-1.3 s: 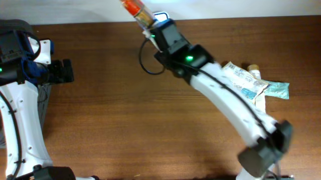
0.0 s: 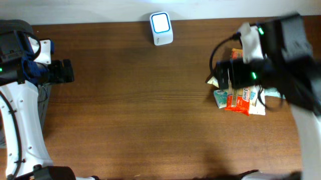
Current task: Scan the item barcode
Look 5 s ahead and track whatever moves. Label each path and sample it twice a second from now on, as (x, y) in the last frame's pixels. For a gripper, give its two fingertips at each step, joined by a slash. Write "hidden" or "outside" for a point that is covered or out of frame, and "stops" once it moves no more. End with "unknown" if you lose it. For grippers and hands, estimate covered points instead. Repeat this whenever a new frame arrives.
robot's left gripper: (43, 75)/(72, 71) (43, 75)/(72, 71) (43, 75)/(72, 71) (43, 75)/(72, 71) (43, 75)/(72, 71) (42, 75)/(72, 71) (55, 73)/(89, 74) (74, 106)/(104, 108) (78, 113)/(106, 115) stops
robot's right gripper: (213, 74)/(245, 65) (229, 99)/(265, 84) (254, 86)/(291, 84) (228, 105)/(256, 101) (224, 109)/(249, 106) stops

